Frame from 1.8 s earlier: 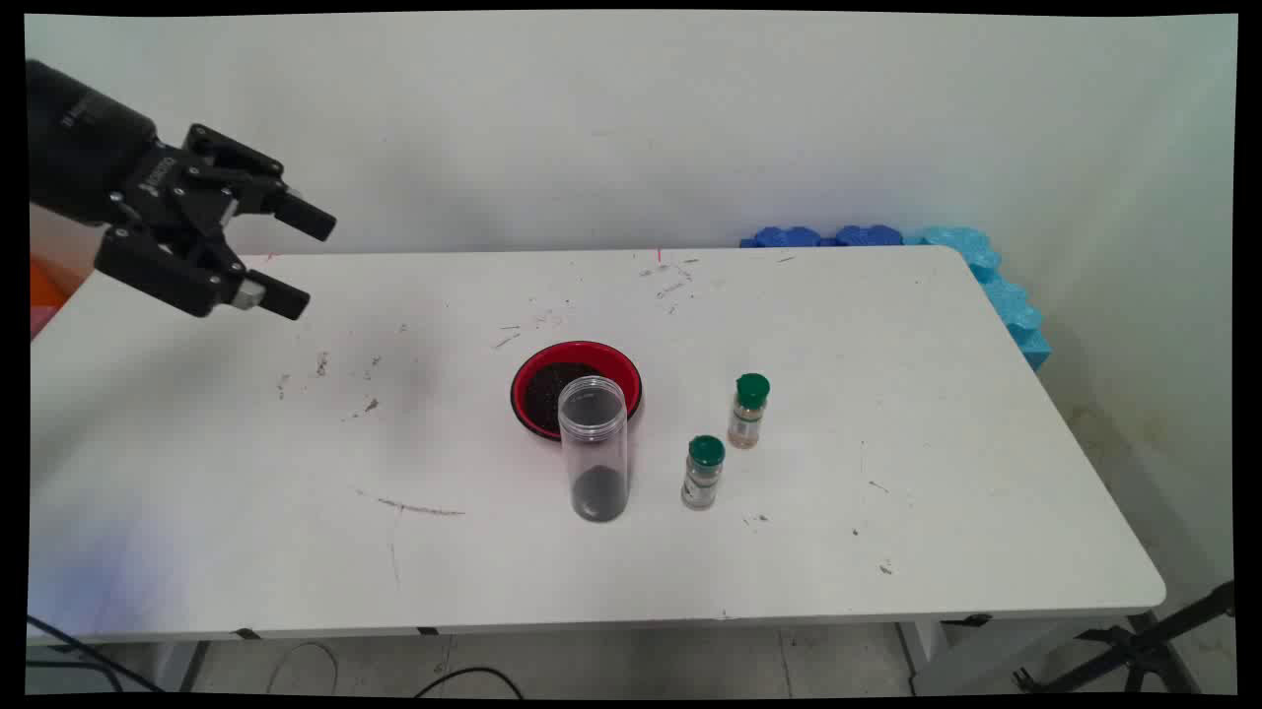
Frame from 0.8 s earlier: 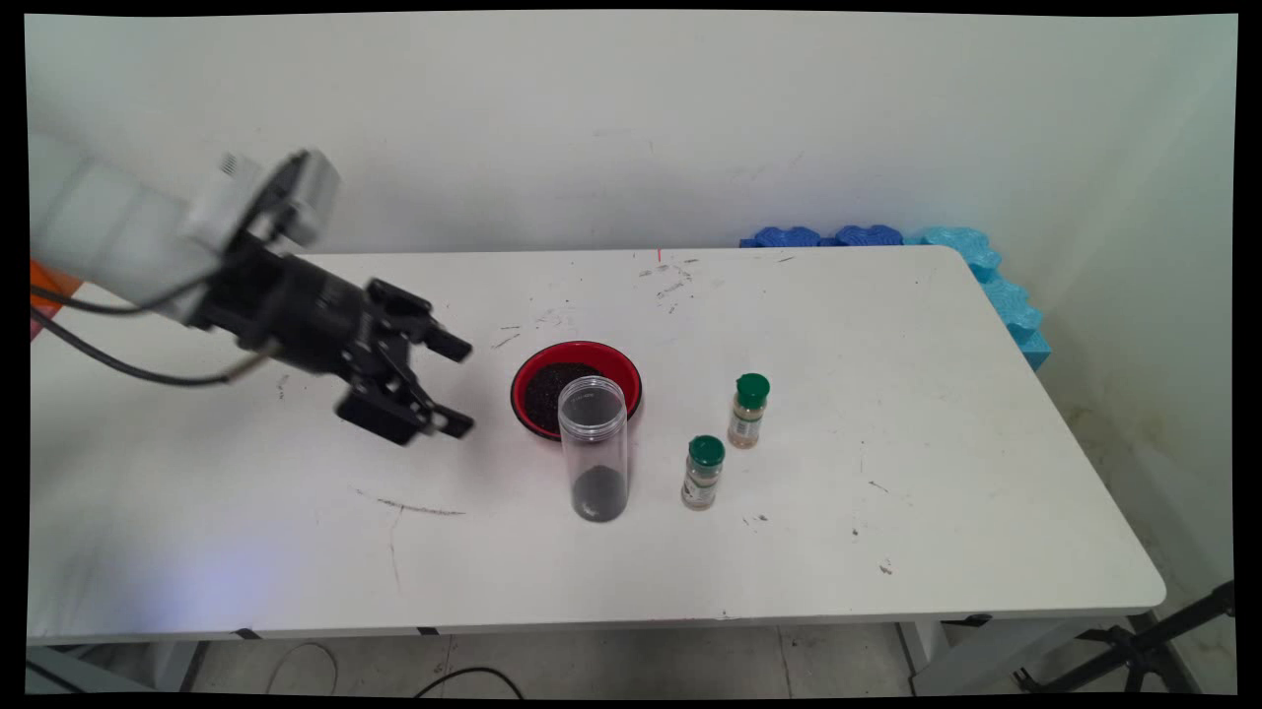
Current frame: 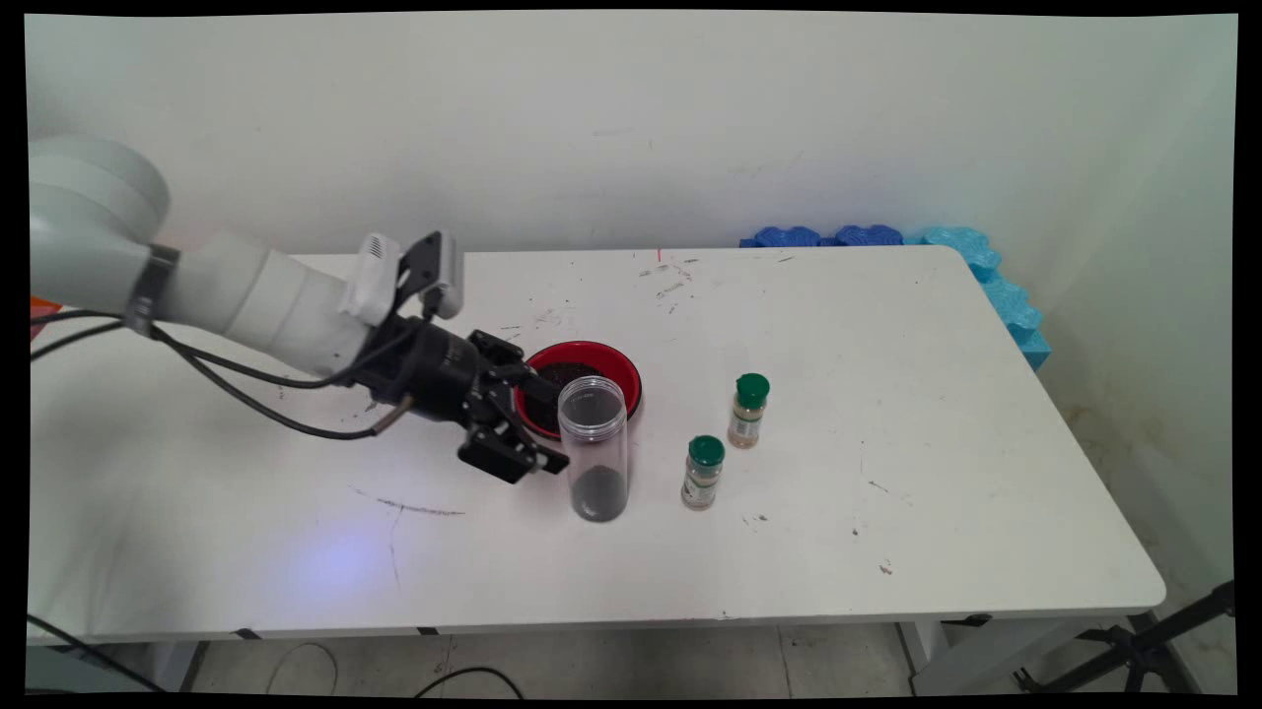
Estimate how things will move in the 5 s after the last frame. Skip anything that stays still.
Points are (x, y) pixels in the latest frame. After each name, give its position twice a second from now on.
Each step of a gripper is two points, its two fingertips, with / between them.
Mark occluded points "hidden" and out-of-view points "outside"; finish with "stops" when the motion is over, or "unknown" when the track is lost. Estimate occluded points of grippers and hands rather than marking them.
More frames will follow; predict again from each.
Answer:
clear plastic jar: (596, 449) (598, 449) (600, 449) (603, 447) (602, 435) (582, 409) (561, 395) (540, 381) (526, 377) (532, 403) (541, 417)
black two-finger gripper: (568, 465)/(558, 396) (586, 465)/(576, 400) (603, 465)/(594, 405) (616, 463)/(607, 405) (613, 451)/(604, 391) (591, 424)/(583, 364) (571, 406)/(563, 355) (551, 388)/(542, 346) (539, 378)/(529, 346) (547, 393)/(537, 371) (558, 393)/(535, 398)

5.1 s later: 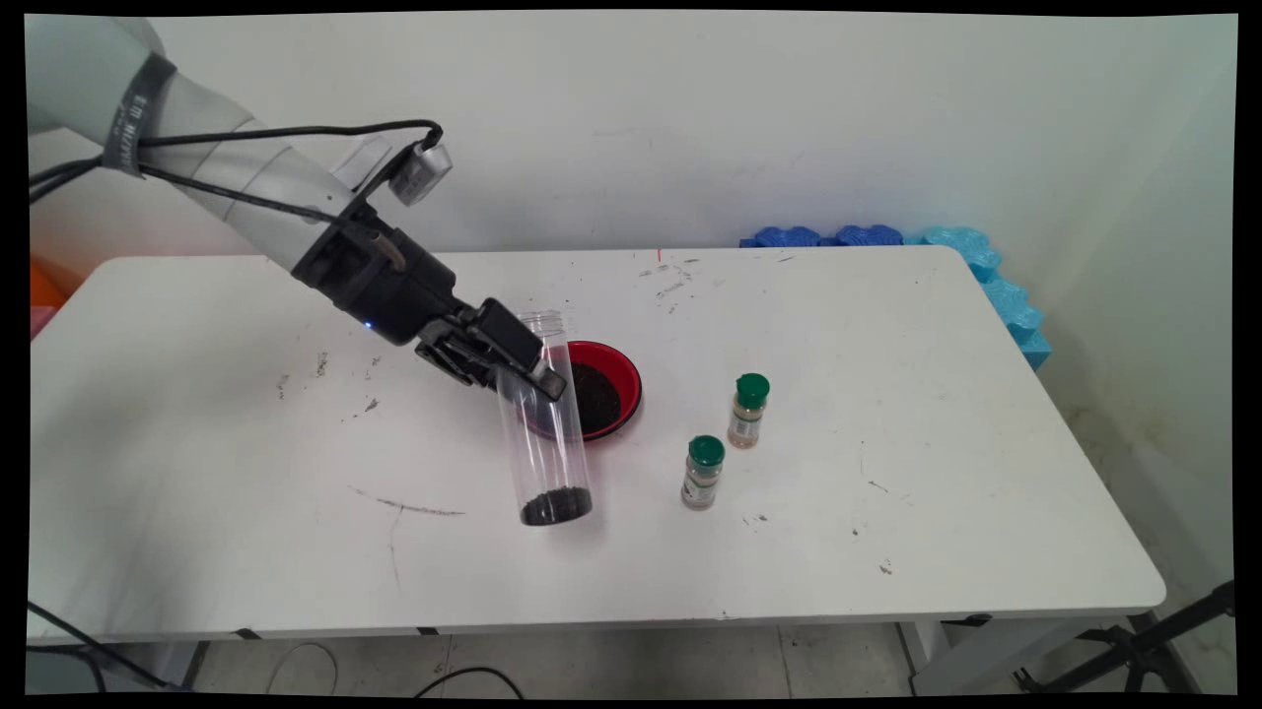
clear plastic jar: (542, 418) (560, 413) (586, 408) (605, 380) (624, 353) (638, 331) (643, 320) (647, 309) (652, 300) (662, 274) (663, 241)
black two-finger gripper: (560, 392)/(534, 402) (577, 369)/(537, 405) (601, 353)/(552, 400) (613, 330)/(572, 384) (624, 308)/(592, 369) (631, 292)/(608, 356) (632, 288)/(614, 347) (633, 283)/(621, 338) (635, 280)/(626, 332) (642, 258)/(636, 311) (641, 234)/(639, 289)

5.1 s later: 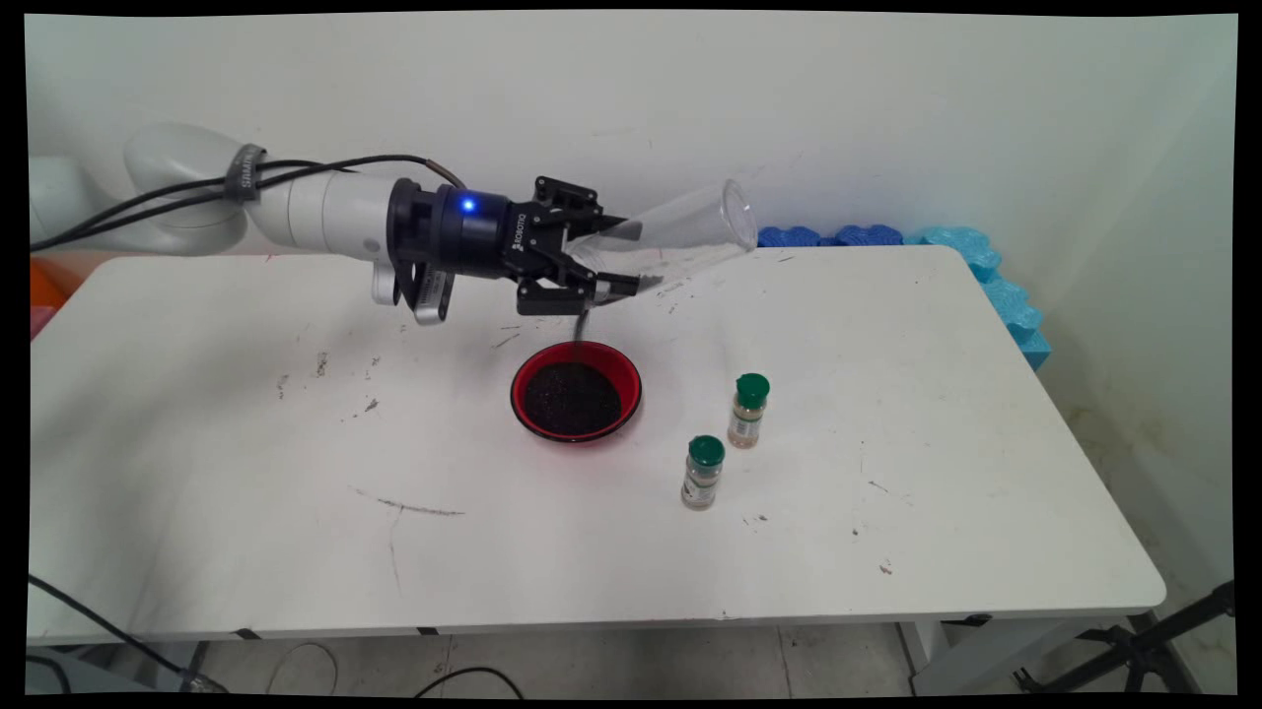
clear plastic jar: (663, 236) (663, 228) (663, 220) (661, 214) (649, 207) (639, 218) (637, 241) (622, 263) (606, 275) (587, 303) (581, 321)
black two-finger gripper: (641, 230)/(639, 286) (640, 222)/(639, 278) (639, 213)/(639, 271) (637, 203)/(637, 262) (629, 188)/(625, 250) (625, 182)/(615, 254) (628, 192)/(607, 260) (624, 213)/(589, 263) (614, 245)/(581, 265) (599, 299)/(580, 279) (595, 331)/(583, 289)

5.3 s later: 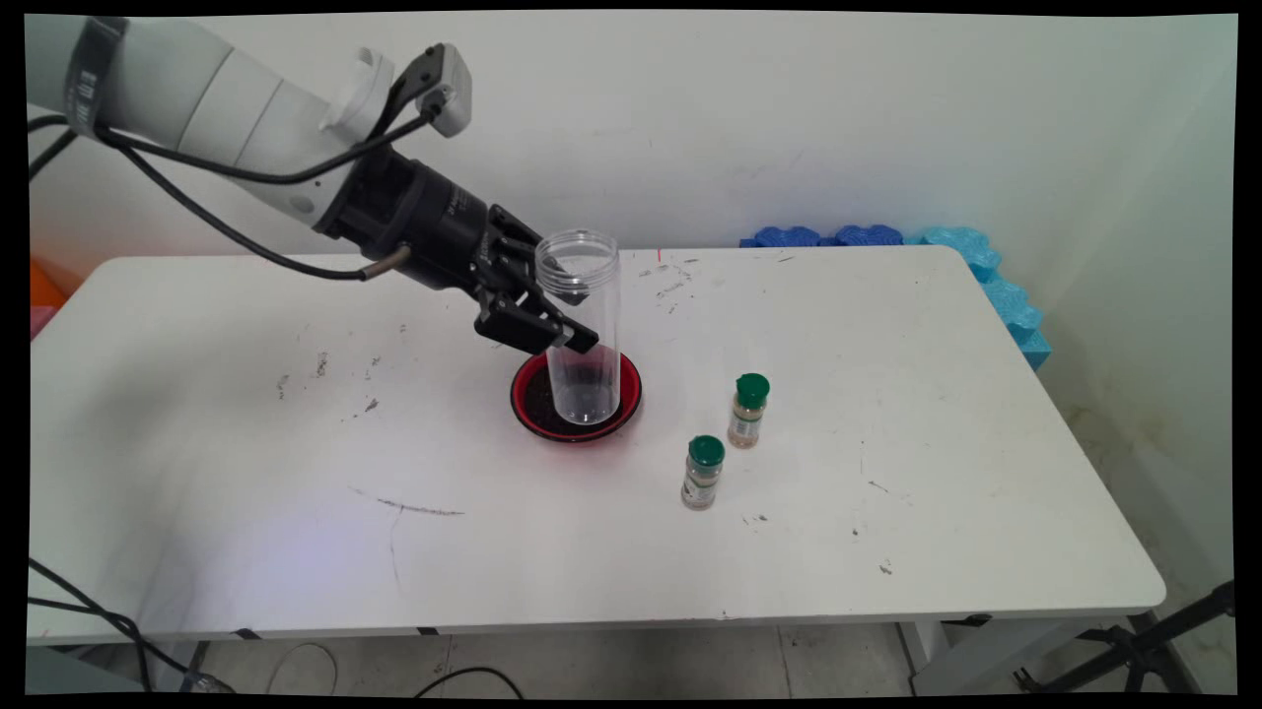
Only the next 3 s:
clear plastic jar: (582, 327) (584, 329) (586, 331) (588, 357) (599, 399) (607, 432) (611, 450)
black two-finger gripper: (596, 343)/(586, 291) (597, 348)/(588, 293) (599, 353)/(590, 295) (600, 379)/(592, 318) (612, 418)/(604, 358) (621, 450)/(612, 391) (626, 468)/(616, 410)

